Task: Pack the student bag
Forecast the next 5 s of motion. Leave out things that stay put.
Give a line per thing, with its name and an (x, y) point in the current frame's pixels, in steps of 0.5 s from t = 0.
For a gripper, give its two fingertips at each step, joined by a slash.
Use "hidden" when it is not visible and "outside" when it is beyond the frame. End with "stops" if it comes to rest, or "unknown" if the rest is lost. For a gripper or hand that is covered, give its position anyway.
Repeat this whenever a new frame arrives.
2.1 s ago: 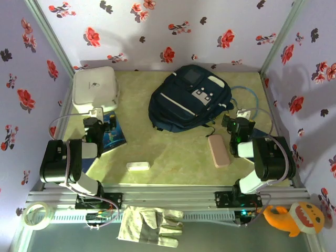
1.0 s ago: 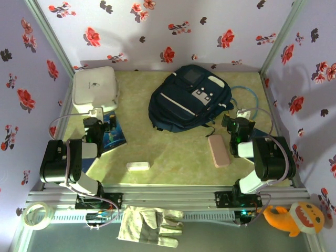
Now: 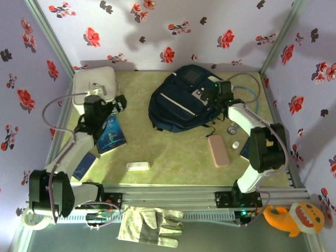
navy blue backpack: (190, 99) (190, 99) (185, 99) (176, 100) (168, 101) (165, 101) (165, 101) (166, 100) (165, 100) (164, 101) (162, 102)
robot's left gripper: (105, 101)/(122, 97) (153, 103)/(167, 102) (158, 108)/(171, 105) (139, 114)/(152, 111) (136, 106)/(150, 107) (155, 110)/(163, 117) (169, 115)/(173, 121) (168, 115)/(169, 116) (163, 103)/(164, 104) (160, 101)/(161, 102) (150, 91)/(161, 96)
robot's right gripper: (206, 95)/(222, 103) (200, 102)/(214, 110) (194, 105)/(207, 113) (176, 105)/(188, 112) (188, 97)/(202, 106) (192, 105)/(204, 115) (198, 109)/(209, 120) (198, 109)/(209, 120) (192, 104)/(200, 115) (190, 101)/(191, 104) (188, 99)/(188, 99)

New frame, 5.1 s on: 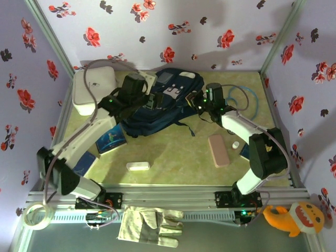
navy blue backpack: (162, 102) (165, 102) (172, 99) (177, 95) (175, 93) (174, 93) stops
robot's left gripper: (148, 92)/(160, 96) (166, 119)/(173, 120) (161, 107)/(170, 108) (154, 104)/(165, 107) (170, 113)/(177, 115) (170, 101)/(175, 103) (170, 99)/(173, 101) (173, 98)/(176, 99) (174, 99)/(174, 99) (174, 99)/(176, 101) (174, 99)/(174, 99)
robot's right gripper: (187, 98)/(187, 98) (187, 98)/(187, 98) (192, 101)/(193, 101) (189, 95)/(189, 95) (186, 91)/(186, 92) (184, 91)/(185, 92) stops

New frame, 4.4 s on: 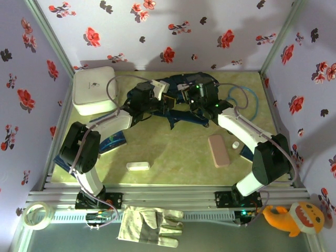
navy blue backpack: (172, 94) (172, 94) (172, 94) (172, 94) (172, 94) (173, 94) (173, 94) (173, 94) (175, 96) (177, 96) (178, 97)
robot's left gripper: (173, 99)/(175, 100) (174, 99)/(174, 99) (170, 102)/(170, 102) (157, 106)/(157, 106) (151, 110)/(159, 112) (156, 105)/(160, 106) (157, 107)/(161, 108) (158, 108)/(158, 108) (146, 113)/(146, 113) (153, 117)/(153, 117) (162, 120)/(162, 120)
robot's right gripper: (183, 92)/(183, 92) (183, 93)/(183, 93) (184, 93)/(184, 93) (184, 95)/(184, 95) (184, 95)/(184, 95) (184, 95)/(184, 95) (184, 96)/(184, 96) (185, 96)/(185, 96) (196, 99)/(196, 99) (195, 99)/(196, 101) (205, 101)/(211, 110)

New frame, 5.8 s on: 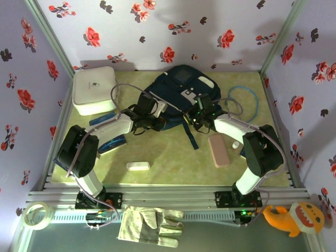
navy blue backpack: (181, 98) (182, 98) (182, 98) (183, 101) (183, 101) (183, 100) (181, 100) (177, 101) (173, 103) stops
robot's left gripper: (164, 123)/(164, 123) (155, 120)/(155, 120) (161, 125)/(161, 125) (179, 129)/(179, 129) (180, 130)/(180, 130) (174, 129)/(174, 129) (162, 126)/(162, 126) (178, 131)/(178, 131) (180, 130)/(180, 130) (180, 130)/(180, 130) (178, 132)/(178, 132)
robot's right gripper: (186, 117)/(186, 117) (191, 114)/(191, 114) (190, 111)/(190, 111) (206, 105)/(213, 113) (194, 116)/(199, 126) (196, 120)/(197, 122) (194, 113)/(195, 115) (206, 104)/(212, 111) (202, 116)/(209, 126) (193, 121)/(200, 131) (196, 126)/(199, 130)

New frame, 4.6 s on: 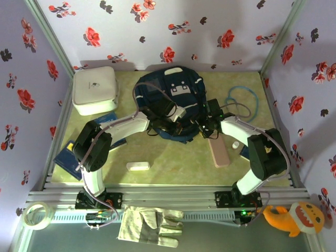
navy blue backpack: (172, 103) (172, 103) (172, 103) (172, 103) (177, 102) (181, 101) stops
blue The Little Prince book: (108, 132) (108, 132) (108, 132) (108, 132) (108, 132) (108, 132) (108, 132) (109, 132) (119, 133) (128, 133) (135, 133)
robot's left gripper: (180, 130)/(180, 130) (176, 133)/(176, 133) (157, 129)/(157, 129) (145, 119)/(145, 119) (148, 108)/(148, 108) (140, 101)/(147, 103) (107, 124)/(126, 121) (110, 131)/(126, 125) (122, 133)/(136, 127) (140, 131)/(155, 127) (114, 138)/(126, 127)
robot's right gripper: (193, 122)/(200, 131) (197, 125)/(200, 130) (199, 125)/(202, 129) (199, 125)/(202, 129) (200, 125)/(203, 128) (200, 114)/(208, 125) (196, 106)/(209, 117) (182, 105)/(197, 114) (180, 106)/(194, 115) (176, 106)/(191, 115) (146, 118)/(155, 118)

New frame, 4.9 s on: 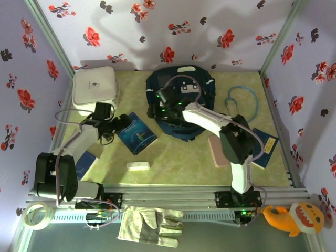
blue The Little Prince book: (135, 133) (135, 133) (135, 133) (136, 131) (137, 128) (136, 121) (134, 104) (134, 83) (135, 79) (143, 80) (160, 88)
robot's left gripper: (116, 133)/(129, 123) (116, 142)/(125, 133) (121, 142)/(128, 135) (124, 138)/(128, 133) (128, 130)/(131, 126) (130, 129)/(131, 128) (127, 106)/(128, 106) (128, 86)/(128, 85) (131, 82)/(131, 81) (132, 84)/(132, 83) (132, 100)/(137, 91)
robot's right gripper: (151, 114)/(162, 115) (142, 132)/(149, 131) (142, 133)/(150, 132) (143, 131)/(151, 130) (145, 130)/(152, 129) (145, 128)/(153, 128) (153, 102)/(166, 107) (155, 90)/(162, 101) (153, 86)/(156, 98) (152, 83)/(153, 89) (162, 92)/(162, 93)

